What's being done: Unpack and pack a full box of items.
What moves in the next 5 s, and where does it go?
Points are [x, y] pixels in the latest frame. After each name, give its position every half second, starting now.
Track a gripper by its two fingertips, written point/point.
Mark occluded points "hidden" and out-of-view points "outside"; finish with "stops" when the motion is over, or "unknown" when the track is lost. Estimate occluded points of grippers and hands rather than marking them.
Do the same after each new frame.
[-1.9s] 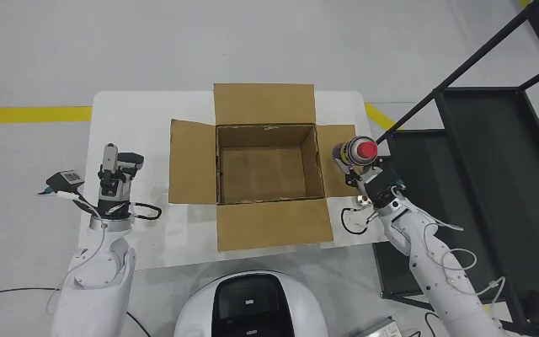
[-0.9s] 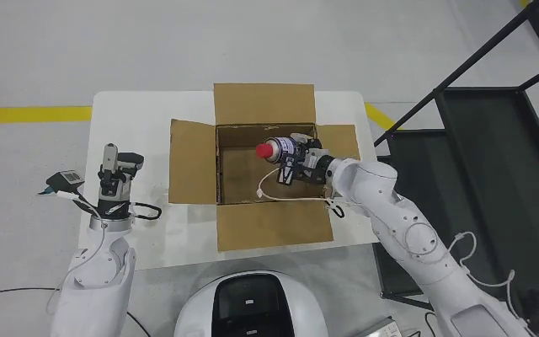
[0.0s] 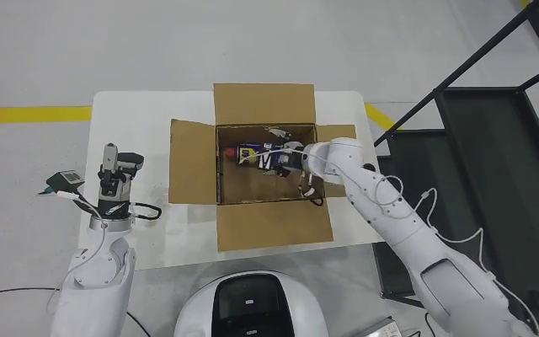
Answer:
blue spray can with red cap: [256, 155] [257, 163] [256, 185] [256, 194] stops
silver metal flange: hidden [364, 199] [364, 199] [364, 199] [364, 199] [364, 199] [364, 199] [365, 198] [376, 191] [386, 172] [341, 156]
robot's right gripper: [265, 177]/[273, 131] [296, 196]/[314, 143] [333, 209]/[359, 165] [332, 209]/[359, 165] [361, 214]/[388, 182] [354, 211]/[381, 187] [351, 213]/[378, 189] [351, 204]/[366, 191] [362, 193]/[372, 185] [383, 172]/[396, 163] [325, 167]/[333, 150]

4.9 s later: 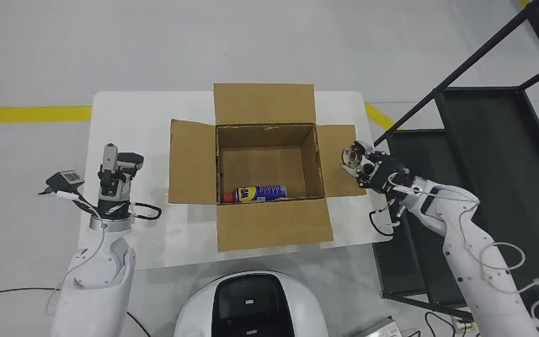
silver metal flange: [350, 157] [305, 155] [295, 154] [275, 160] [269, 166] [268, 173] stops
robot's right gripper: [338, 165]/[347, 149] [293, 165]/[298, 149] [286, 167]/[290, 151] [271, 170]/[272, 154] [259, 178]/[259, 164] [264, 183]/[264, 149] [279, 178]/[283, 130] [343, 190]/[371, 143] [348, 193]/[377, 147] [370, 179]/[397, 153] [357, 183]/[384, 164]

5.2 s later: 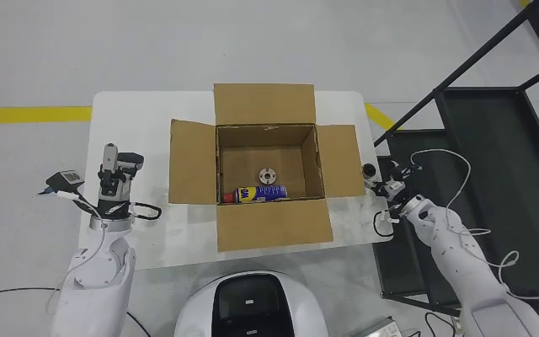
dark metal cylinder: [367, 171] [367, 171] [367, 171] [378, 160] [354, 156] [329, 152] [305, 147] [272, 152] [256, 158] [251, 164] [246, 166]
robot's right gripper: [357, 181]/[386, 163] [352, 182]/[381, 164] [350, 177]/[370, 165] [368, 159]/[377, 154] [359, 135]/[368, 123] [298, 158]/[302, 142] [297, 157]/[301, 142] [257, 166]/[257, 151] [251, 172]/[251, 159] [250, 175]/[250, 162] [255, 184]/[255, 143]

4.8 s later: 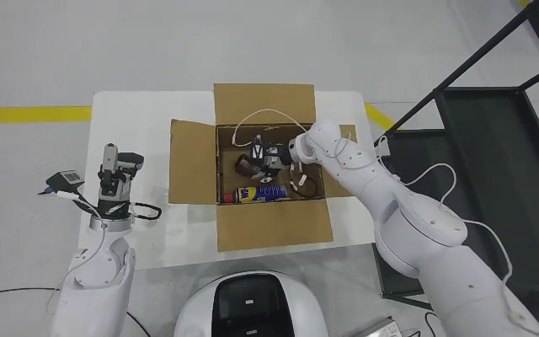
robot's left gripper: [132, 149]/[110, 148] [132, 149]/[110, 148] [121, 155]/[114, 150] [169, 155]/[163, 151] [201, 151]/[186, 147] [240, 154]/[237, 150] [245, 160]/[255, 162] [244, 163]/[257, 169] stops
robot's right gripper: [254, 183]/[253, 151] [252, 175]/[250, 131] [271, 186]/[266, 138] [274, 187]/[270, 137] [295, 177]/[295, 132] [354, 157]/[358, 130] [359, 156]/[361, 146] [353, 145]/[351, 140] [356, 143]/[354, 136] [356, 143]/[354, 136] [384, 128]/[382, 135]

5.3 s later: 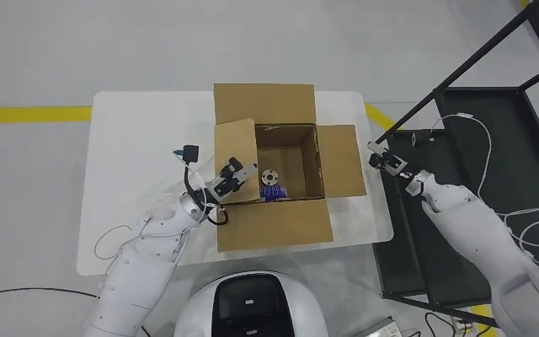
robot's left gripper: [244, 162]/[255, 167] [244, 162]/[255, 167] [244, 162]/[255, 167] [244, 162]/[255, 167] [246, 160]/[257, 166] [246, 160]/[260, 166] [256, 163]/[279, 167] [220, 145]/[226, 149] [203, 147]/[205, 150] [202, 147]/[205, 151] [194, 147]/[197, 150]
robot's right gripper: [370, 142]/[371, 154] [373, 141]/[353, 155] [329, 169]/[314, 182] [310, 164]/[306, 174] [317, 154]/[311, 165] [319, 152]/[312, 164] [325, 152]/[316, 165] [290, 160]/[298, 169] [325, 156]/[319, 165] [332, 190]/[335, 204] [329, 205]/[322, 218]

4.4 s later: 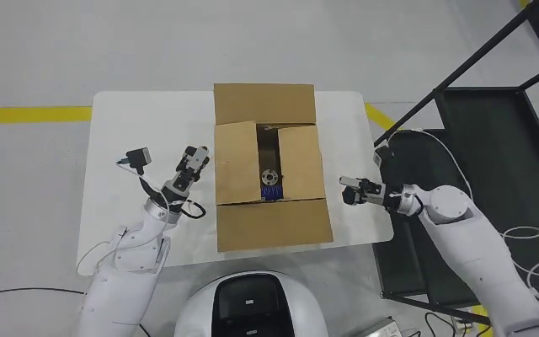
robot's left gripper: [202, 147]/[205, 150] [197, 147]/[200, 151] [194, 147]/[197, 150] [195, 149]/[195, 151] [190, 104]/[199, 94] [197, 99]/[209, 83] [189, 93]/[206, 74] [196, 92]/[220, 73] [205, 95]/[229, 77] [216, 91]/[234, 72] [220, 93]/[231, 82]
robot's right gripper: [341, 178]/[341, 193] [322, 207]/[321, 218] [343, 173]/[323, 195] [319, 152]/[311, 174] [313, 159]/[306, 177] [309, 164]/[304, 180] stops

